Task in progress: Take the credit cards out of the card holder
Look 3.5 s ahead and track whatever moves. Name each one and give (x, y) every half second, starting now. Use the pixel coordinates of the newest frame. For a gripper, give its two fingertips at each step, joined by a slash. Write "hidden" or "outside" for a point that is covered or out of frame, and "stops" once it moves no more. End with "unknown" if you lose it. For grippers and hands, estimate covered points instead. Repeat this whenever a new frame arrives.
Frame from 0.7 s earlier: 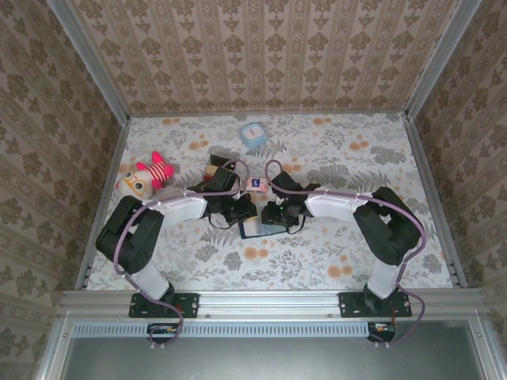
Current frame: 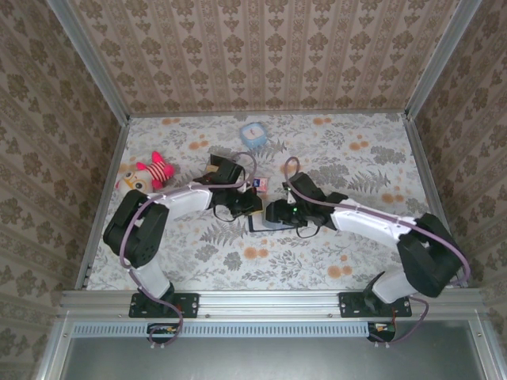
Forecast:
robot's left gripper: (262, 210)/(262, 210) (255, 209)/(264, 208) (215, 182)/(243, 181) (150, 183)/(182, 177) (123, 198)/(153, 187) (143, 192)/(171, 187) (149, 187)/(176, 185) (151, 178)/(179, 177)
robot's right gripper: (268, 216)/(280, 218) (283, 204)/(301, 209) (311, 176)/(337, 185) (348, 161)/(379, 170) (359, 179)/(388, 188) (348, 177)/(377, 182) (340, 177)/(368, 178) (341, 173)/(368, 174)

